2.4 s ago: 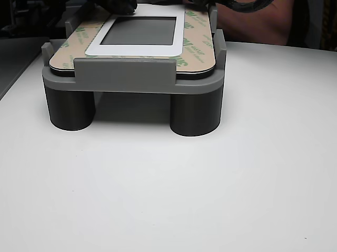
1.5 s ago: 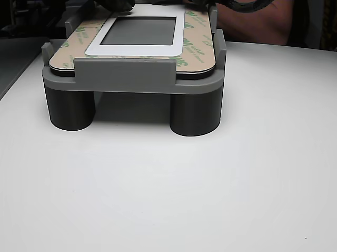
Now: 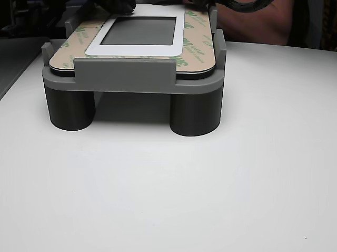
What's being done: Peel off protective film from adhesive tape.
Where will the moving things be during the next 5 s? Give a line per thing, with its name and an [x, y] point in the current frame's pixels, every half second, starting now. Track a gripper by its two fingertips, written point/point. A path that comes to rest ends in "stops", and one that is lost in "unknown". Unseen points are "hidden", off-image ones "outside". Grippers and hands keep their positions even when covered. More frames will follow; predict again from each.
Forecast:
left gripper: [130, 13]/[135, 7] [130, 13]/[135, 8] [129, 13]/[134, 8] [128, 13]/[133, 7] [126, 13]/[132, 7] [125, 13]/[130, 7] [125, 12]/[130, 6] [124, 11]/[130, 5] stops

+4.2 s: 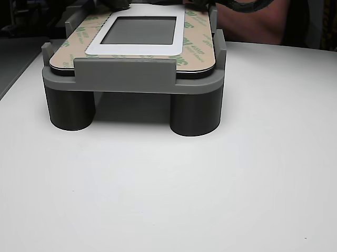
left gripper: [125, 9]/[130, 4] [124, 8]/[130, 4] [124, 8]/[129, 3] [124, 7]/[128, 3] [125, 8]/[130, 4] [125, 9]/[131, 4] [121, 7]/[127, 3] [117, 5]/[123, 2] [115, 4]/[121, 2] [118, 6]/[124, 3] [121, 8]/[127, 4]

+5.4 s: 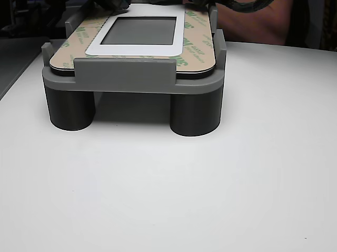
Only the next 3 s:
left gripper: [124, 10]/[130, 5] [122, 11]/[127, 5] [106, 4]/[112, 1] outside outside outside outside

